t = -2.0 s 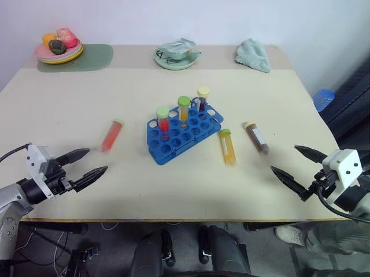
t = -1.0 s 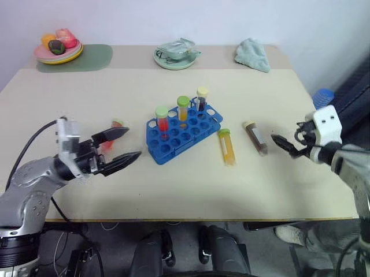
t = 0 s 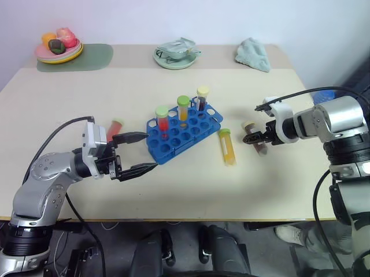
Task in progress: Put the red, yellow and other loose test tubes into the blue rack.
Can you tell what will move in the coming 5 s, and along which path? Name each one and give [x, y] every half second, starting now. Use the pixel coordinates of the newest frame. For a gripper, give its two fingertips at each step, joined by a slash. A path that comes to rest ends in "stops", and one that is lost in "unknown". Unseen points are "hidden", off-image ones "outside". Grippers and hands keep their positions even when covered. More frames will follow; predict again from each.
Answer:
brown test tube with cream cap: [257, 138] [256, 136] [234, 133] [210, 109] [205, 101] [212, 100] [215, 102] [213, 103] [212, 106] [212, 111] [212, 111]
left gripper: [149, 134]/[158, 164] [149, 139]/[159, 168] [147, 139]/[158, 167] [148, 136]/[160, 164] [149, 136]/[160, 163] [146, 135]/[159, 162] [146, 135]/[159, 161] [146, 134]/[159, 160] [147, 133]/[160, 160] [152, 132]/[164, 159] [157, 133]/[168, 159]
right gripper: [243, 140]/[251, 133] [247, 135]/[253, 128] [226, 132]/[233, 124] [202, 105]/[213, 98] [198, 93]/[210, 90] [206, 93]/[219, 91] [210, 94]/[222, 93] [208, 96]/[220, 95] [206, 100]/[220, 98] [211, 98]/[238, 84] [219, 119]/[239, 112]

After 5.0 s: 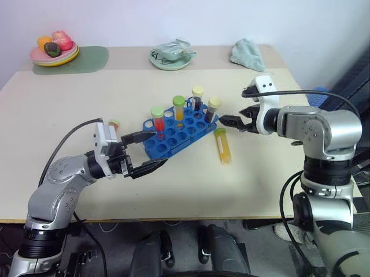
yellow test tube with green cap: [223, 146] [223, 146] [223, 146] [220, 149] [193, 118] [192, 106] [191, 112] [191, 114] [192, 118] [192, 122] [195, 123]
left gripper: [157, 133]/[168, 159] [156, 137]/[168, 162] [156, 136]/[169, 161] [156, 136]/[169, 162] [156, 135]/[169, 160] [144, 133]/[160, 155] [140, 131]/[156, 153] [138, 130]/[154, 153] [122, 124]/[141, 140] [95, 115]/[119, 120] [110, 114]/[119, 111]
right gripper: [219, 119]/[239, 112] [218, 141]/[227, 138] [214, 140]/[221, 136] [210, 146]/[217, 138] [182, 118]/[195, 110] [184, 99]/[197, 95] [184, 105]/[197, 100] [184, 108]/[197, 104] [191, 119]/[204, 108] [199, 134]/[214, 110] [201, 129]/[211, 100]

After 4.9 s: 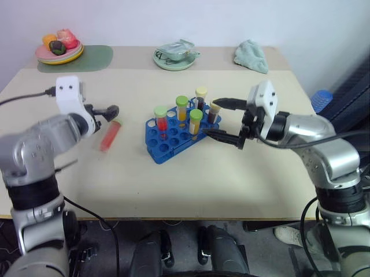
red test tube with light green cap: [111, 136] [111, 136] [108, 139] [107, 129] [138, 113] [164, 111] [175, 113] [181, 122] [183, 126] stops
left gripper: [109, 114]/[118, 109] [113, 117]/[121, 121] [109, 124]/[117, 130] [105, 116]/[116, 119] [134, 98]/[148, 102] [158, 94]/[173, 99] [171, 98]/[184, 104] [180, 107]/[191, 116] [182, 112]/[194, 120] stops
right gripper: [202, 130]/[212, 102] [196, 125]/[208, 96] [194, 125]/[207, 94] [194, 127]/[207, 97] [200, 130]/[215, 102] [216, 153]/[234, 128] [222, 158]/[242, 135] [221, 160]/[242, 138] [221, 159]/[243, 136] [222, 157]/[243, 134] [222, 155]/[244, 133]

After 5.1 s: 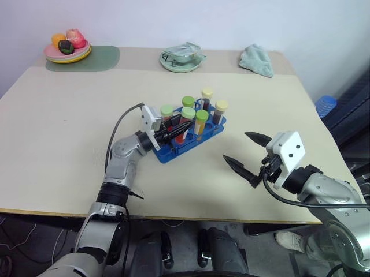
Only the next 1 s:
red test tube with light green cap: [184, 126] [178, 130] [177, 130]
left gripper: [184, 114]/[195, 121] [176, 117]/[192, 134] [164, 131]/[179, 151]

